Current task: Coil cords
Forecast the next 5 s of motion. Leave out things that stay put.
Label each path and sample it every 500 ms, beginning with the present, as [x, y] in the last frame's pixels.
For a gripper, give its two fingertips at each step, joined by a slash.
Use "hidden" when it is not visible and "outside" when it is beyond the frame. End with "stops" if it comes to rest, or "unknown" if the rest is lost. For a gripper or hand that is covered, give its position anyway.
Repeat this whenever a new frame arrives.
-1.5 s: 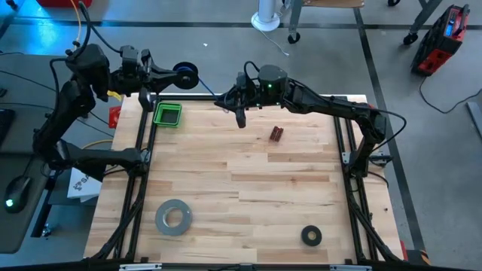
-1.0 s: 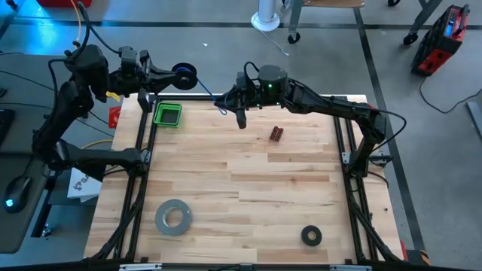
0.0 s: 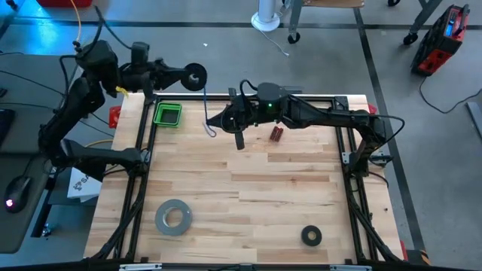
black spool: [194, 77] [201, 87] [208, 97] [214, 108] [208, 111] [196, 108] [188, 105] [192, 95] [194, 89] stops
blue cord: [204, 99] [206, 105] [207, 112] [210, 117] [215, 123] [209, 117] [207, 111] [205, 93] [206, 88] stops
robot's left gripper: [187, 72]/[187, 72] [210, 88]/[210, 88] [211, 92]/[211, 92] [211, 102]/[211, 102] [209, 111]/[209, 111] [190, 100]/[190, 100] [183, 101]/[183, 101] [190, 90]/[190, 90] [189, 85]/[189, 85] stops
robot's right gripper: [207, 122]/[207, 122] [203, 117]/[203, 117] [202, 115]/[202, 115] [202, 113]/[202, 113] [200, 112]/[200, 112] [206, 101]/[206, 101] [222, 101]/[222, 97] [229, 115]/[230, 105] [227, 114]/[228, 105] [225, 111]/[227, 105] [232, 116]/[233, 106]

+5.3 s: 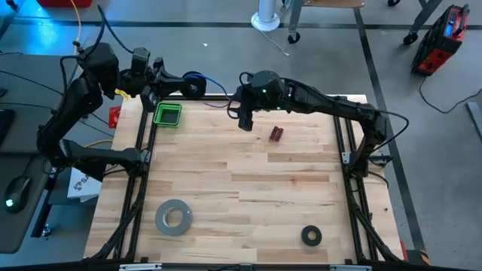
black spool: [194, 85] [194, 85] [194, 85] [197, 84] [202, 92] [208, 100] [212, 108] [209, 116] [196, 120] [187, 126] [182, 110]
blue cord: [207, 86] [207, 87] [207, 87] [209, 90] [207, 100] [205, 110] [203, 118] [202, 116] [192, 115] [184, 112] [183, 99]
robot's left gripper: [188, 82]/[188, 82] [188, 82]/[188, 82] [188, 82]/[188, 82] [191, 81]/[191, 81] [202, 71]/[202, 71] [209, 89]/[209, 89] [209, 100]/[209, 100] [206, 108]/[206, 108] [192, 113]/[192, 113] [185, 121]/[185, 121] [178, 109]/[178, 109]
robot's right gripper: [229, 109]/[231, 99] [229, 105]/[230, 99] [228, 104]/[229, 99] [223, 112]/[223, 112] [206, 129]/[206, 129] [195, 127]/[195, 127] [194, 121]/[194, 121] [194, 110]/[194, 110] [195, 103]/[195, 103] [197, 99]/[197, 99] [202, 97]/[202, 97]

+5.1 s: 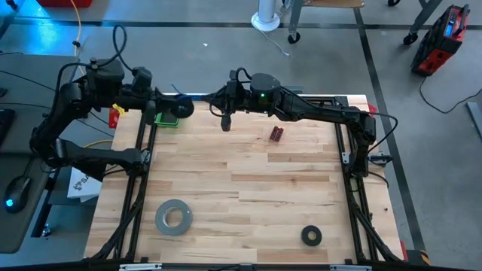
black spool: [182, 106] [183, 90] [185, 91] [191, 97] [197, 100] [193, 99] [191, 94] [194, 87] [201, 88] [209, 93] [216, 97]
blue cord: [183, 96] [194, 84] [193, 88] [200, 95] [205, 100] [203, 99] [201, 94] [202, 89] [204, 92] [207, 99] [209, 105]
robot's left gripper: [179, 104]/[179, 104] [180, 90]/[180, 90] [180, 91]/[180, 91] [193, 105]/[193, 105] [192, 100]/[192, 100] [188, 99]/[188, 99] [186, 94]/[186, 94] [187, 85]/[187, 85] [199, 76]/[199, 76] [211, 77]/[211, 77] [213, 86]/[213, 86]
robot's right gripper: [202, 98]/[202, 98] [203, 104]/[203, 104] [205, 103]/[205, 103] [216, 102]/[218, 91] [219, 107]/[220, 98] [220, 106]/[221, 98] [221, 105]/[221, 104] [220, 105]/[220, 105] [214, 107]/[214, 107] [208, 105]/[208, 105] [200, 109]/[200, 109]

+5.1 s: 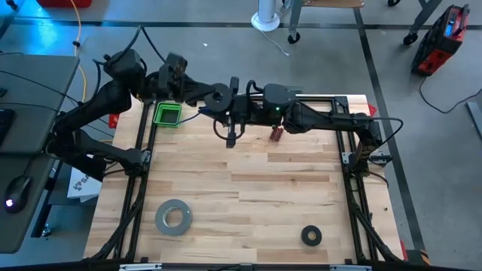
black spool: [218, 98] [209, 111] [203, 117] [201, 113] [199, 109] [198, 105] [199, 100] [193, 101] [190, 101] [194, 97] [199, 93]
blue cord: [209, 106] [206, 112] [204, 114] [203, 110] [202, 106] [201, 102] [202, 96] [198, 97] [195, 97] [198, 94] [202, 92]
robot's left gripper: [214, 90]/[214, 90] [205, 109]/[205, 108] [197, 117]/[197, 117] [195, 120]/[195, 120] [196, 111]/[196, 111] [195, 100]/[195, 100] [195, 99]/[195, 99] [187, 99]/[187, 99] [186, 100]/[186, 100] [185, 100]/[185, 100] [197, 88]/[197, 88]
robot's right gripper: [200, 109]/[200, 109] [200, 104]/[200, 104] [202, 105]/[202, 105] [208, 106]/[208, 106] [211, 106]/[211, 106] [212, 106]/[212, 106] [213, 109]/[213, 104] [215, 113]/[215, 107] [215, 109]/[215, 107] [217, 109]/[217, 109] [206, 118]/[206, 118]

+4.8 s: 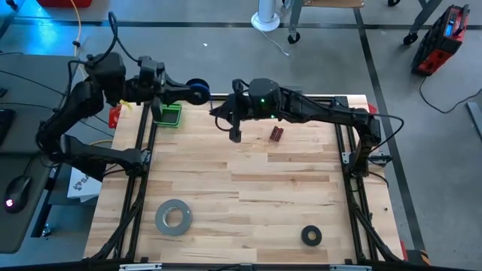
black spool: [197, 92] [202, 95] [205, 99] [204, 107] [203, 115] [200, 121] [198, 126] [197, 130] [200, 132] [201, 129] [199, 120]
blue cord: [201, 90] [204, 95] [205, 101] [204, 108] [204, 115] [201, 119] [198, 124] [197, 128] [200, 129] [201, 127] [199, 118]
robot's left gripper: [192, 90]/[192, 90] [200, 88]/[200, 88] [201, 89]/[201, 89] [200, 106]/[200, 106] [200, 110]/[200, 110] [193, 118]/[193, 118] [192, 122]/[192, 122] [191, 126]/[191, 126] [199, 132]/[199, 132] [198, 130]/[198, 130] [198, 120]/[198, 120]
robot's right gripper: [211, 113]/[211, 113] [198, 117]/[198, 117] [191, 113]/[191, 113] [191, 112]/[191, 112] [190, 112]/[190, 112] [191, 107]/[191, 107] [192, 108]/[192, 108] [196, 111]/[196, 110] [199, 112]/[199, 111] [201, 109]/[201, 109] [204, 105]/[204, 105]

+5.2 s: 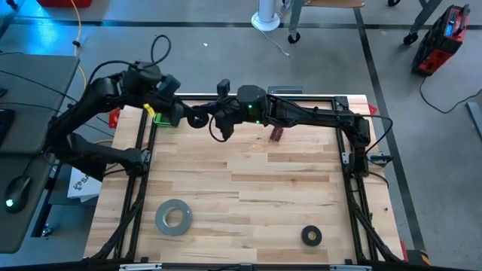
black spool: [197, 117] [196, 109] [193, 105] [190, 114] [204, 137] [220, 160] [221, 163] [221, 167] stops
blue cord: [197, 114] [196, 106] [193, 100] [190, 109] [204, 133] [219, 156] [221, 160] [220, 164] stops
robot's left gripper: [193, 114]/[193, 114] [192, 105]/[192, 105] [190, 104]/[190, 104] [185, 113]/[185, 113] [212, 132]/[212, 132] [217, 158]/[217, 158] [218, 160]/[218, 160] [221, 164]/[221, 164] [217, 166]/[218, 167] stops
robot's right gripper: [204, 104]/[204, 104] [203, 99]/[203, 99] [203, 101]/[203, 95] [215, 90]/[217, 83] [249, 107]/[250, 102] [255, 151]/[256, 148] stops

